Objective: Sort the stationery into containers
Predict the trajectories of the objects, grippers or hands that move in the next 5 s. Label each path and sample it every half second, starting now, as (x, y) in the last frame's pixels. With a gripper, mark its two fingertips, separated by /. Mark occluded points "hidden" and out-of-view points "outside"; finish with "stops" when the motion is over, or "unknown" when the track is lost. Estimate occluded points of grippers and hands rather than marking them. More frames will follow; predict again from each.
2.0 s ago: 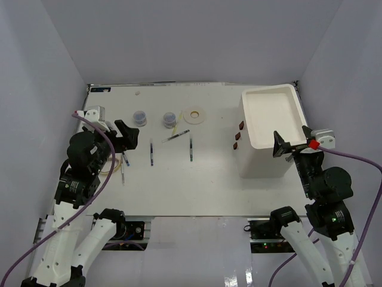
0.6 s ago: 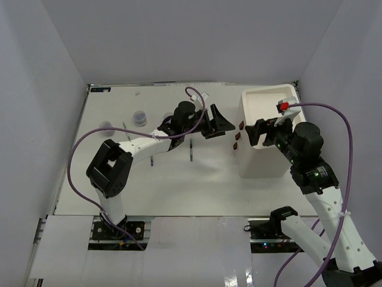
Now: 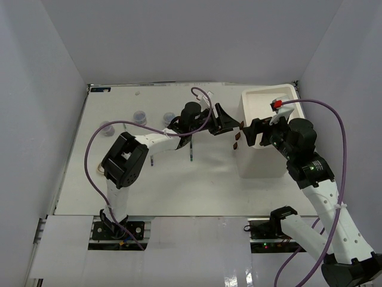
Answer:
white top drawer with brown handle: (266, 126) (266, 126) (266, 126) (265, 126) (258, 126) (247, 127) (241, 128) stops
robot's left gripper: (233, 129)/(240, 124) (238, 128)/(244, 124) (241, 126)/(244, 124) (243, 124)/(243, 124) (234, 124)/(234, 124) (221, 126)/(221, 126) (211, 128)/(216, 126) (179, 124)/(194, 121) (145, 142)/(162, 139) (147, 151)/(159, 149) (151, 151)/(152, 151)
robot's right gripper: (244, 128)/(264, 122) (243, 128)/(263, 122) (242, 128)/(262, 122) (242, 128)/(262, 123) (244, 128)/(265, 125) (246, 127)/(266, 126) (246, 127)/(267, 125) (249, 129)/(270, 127) (252, 130)/(274, 127) (253, 133)/(274, 130) (254, 135)/(275, 132)

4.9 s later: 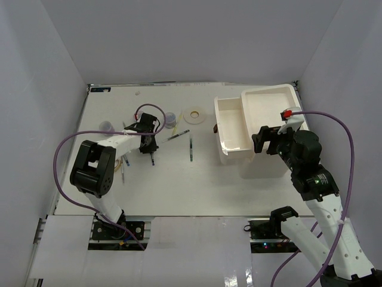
purple pen: (152, 152) (165, 129) (217, 111) (234, 135) (236, 135) (236, 135) (236, 135) (236, 135) (236, 135) (236, 135) (228, 136)
green pen: (191, 148) (191, 148) (191, 148) (191, 148) (191, 148) (191, 148) (191, 148) (184, 152) (193, 144) (229, 131) (228, 134)
robot's left gripper: (151, 151)/(153, 151) (165, 127)/(166, 127) (219, 110)/(220, 110) (226, 119)/(235, 115) (185, 114)/(201, 111) (173, 145)/(190, 143) (181, 148)/(194, 147) (184, 149)/(185, 149) (190, 128)/(190, 128) (227, 114)/(231, 112) (210, 119)/(223, 114)

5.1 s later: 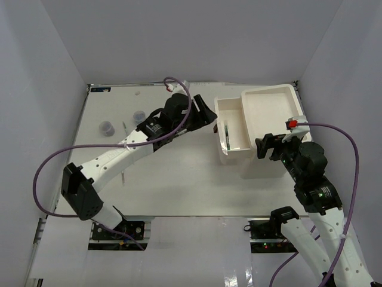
blue pen: hidden (124, 154) (124, 154) (124, 154) (124, 154) (125, 153) (129, 148) (143, 138) (201, 118) (232, 124) (238, 135)
robot's left gripper: (203, 120)/(215, 115) (164, 140)/(173, 132) (160, 145)/(168, 138) (127, 152)/(135, 145) (123, 160)/(131, 153) (125, 161)/(132, 156) (129, 159)/(130, 158) (145, 140)/(145, 139) (203, 119)/(204, 119) (231, 132)/(237, 129) (194, 120)/(205, 115)

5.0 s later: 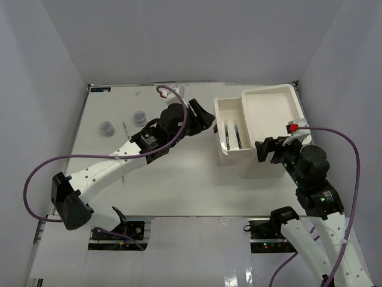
black pen: hidden (176, 136) (176, 136) (176, 137) (175, 138) (171, 147) (170, 148) (170, 148) (168, 149) (173, 143) (205, 103)
robot's left gripper: (202, 121)/(213, 116) (171, 128)/(180, 124) (178, 123)/(187, 120) (182, 129)/(190, 127) (185, 133)/(191, 133) (182, 149)/(186, 150) (174, 141)/(182, 140) (166, 148)/(173, 145) (168, 150)/(171, 148) (170, 148)/(171, 148) (209, 102)/(210, 101)
robot's right gripper: (256, 141)/(278, 137) (256, 141)/(278, 137) (256, 141)/(277, 137) (256, 141)/(277, 137) (255, 141)/(277, 137) (255, 141)/(276, 136) (253, 141)/(274, 137) (254, 142)/(275, 137) (255, 144)/(276, 139) (254, 143)/(275, 138) (249, 140)/(270, 135)

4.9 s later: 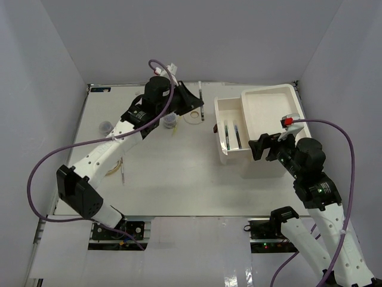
white top drawer with brown handle: (241, 128) (241, 128) (241, 128) (241, 128) (243, 128) (256, 127) (266, 126) stops
black pen: (201, 101) (228, 113) (231, 124) (232, 124) (232, 124) hidden hidden hidden hidden hidden hidden
robot's left gripper: (202, 103)/(203, 103) (226, 115)/(230, 113) (217, 113)/(230, 110) (194, 114)/(207, 116) (201, 122)/(213, 125) (221, 121)/(233, 125) (230, 121)/(241, 124) (214, 131)/(225, 131) (218, 136)/(227, 133) (225, 135)/(231, 130) (230, 141)/(235, 136)
robot's right gripper: (250, 141)/(270, 135) (250, 134)/(271, 130) (253, 120)/(275, 118) (256, 119)/(279, 118) (252, 122)/(273, 119) stops

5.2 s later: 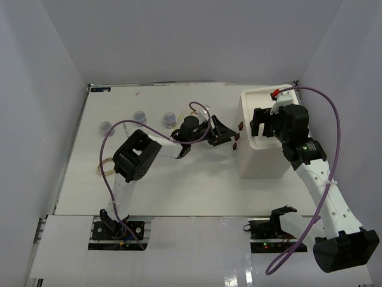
white middle drawer with brown handle: (261, 137) (261, 137) (261, 137) (261, 137) (261, 137) (261, 137) (261, 137) (261, 137) (261, 137) (259, 137) (252, 138)
robot's left gripper: (231, 139)/(236, 134) (235, 137)/(239, 133) (236, 135)/(238, 133) (235, 136)/(235, 136) (225, 130)/(225, 130) (229, 138)/(234, 133) (233, 139)/(238, 135) (235, 140)/(239, 136) (237, 138)/(239, 136) (238, 136)/(238, 136) (224, 136)/(224, 136)

